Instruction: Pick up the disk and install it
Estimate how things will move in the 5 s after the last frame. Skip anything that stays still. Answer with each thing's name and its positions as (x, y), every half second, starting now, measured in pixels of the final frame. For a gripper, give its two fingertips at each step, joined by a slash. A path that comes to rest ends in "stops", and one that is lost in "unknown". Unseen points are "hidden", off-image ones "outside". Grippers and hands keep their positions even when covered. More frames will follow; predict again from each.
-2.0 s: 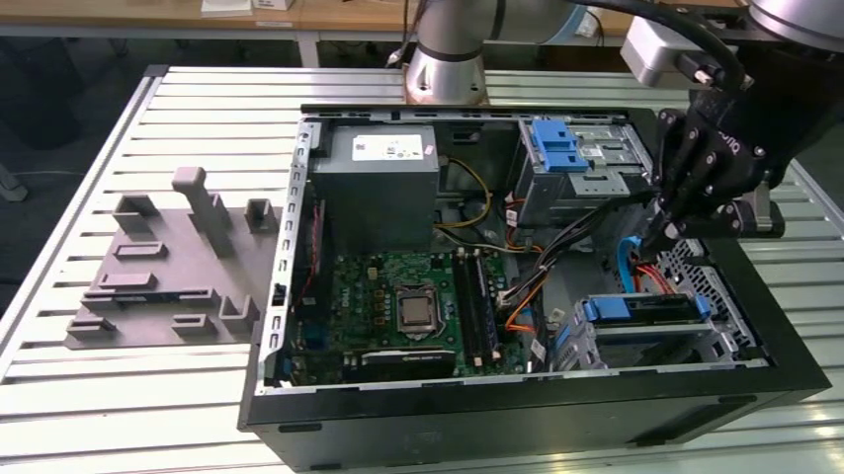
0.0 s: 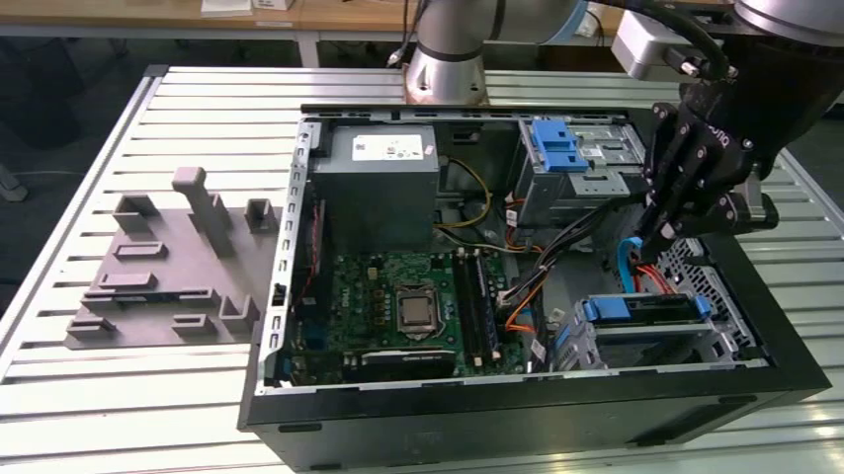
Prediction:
gripper: (648, 233)/(654, 246) (646, 239)/(652, 252) (644, 244)/(650, 256) (644, 248)/(648, 257) (642, 249)/(645, 254) (640, 249)/(642, 254) (642, 261)/(645, 267) (641, 262)/(644, 267) (641, 271)/(643, 277) (644, 276)/(647, 282) (645, 282)/(648, 288)

